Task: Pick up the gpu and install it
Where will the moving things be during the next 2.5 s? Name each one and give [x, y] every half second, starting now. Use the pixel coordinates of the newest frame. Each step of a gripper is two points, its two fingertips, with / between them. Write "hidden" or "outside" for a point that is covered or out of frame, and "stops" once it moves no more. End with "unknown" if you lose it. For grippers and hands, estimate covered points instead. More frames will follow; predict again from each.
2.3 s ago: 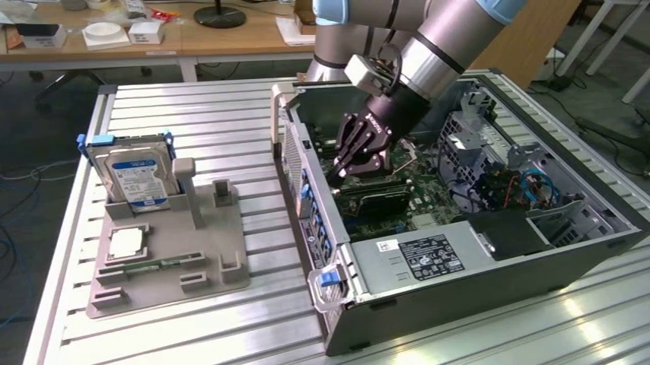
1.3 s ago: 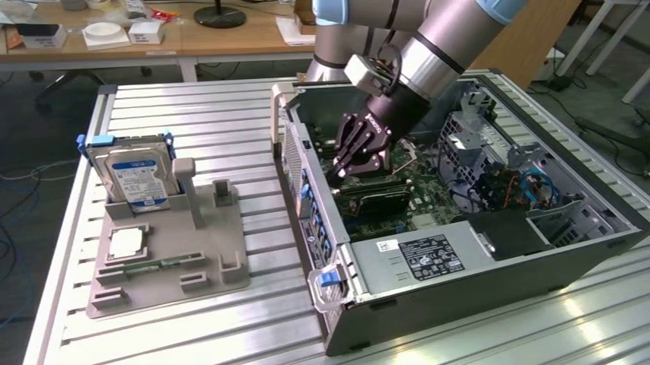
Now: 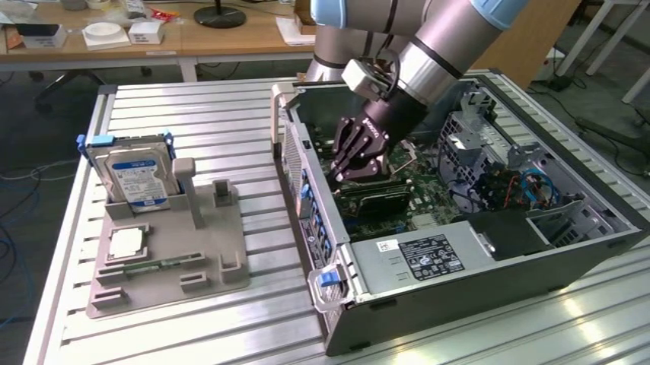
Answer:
gripper: [329, 191]/[329, 191] [332, 190]/[333, 190] [334, 191]/[334, 191] [335, 191]/[335, 192] [339, 193]/[339, 193] [342, 194]/[342, 194]

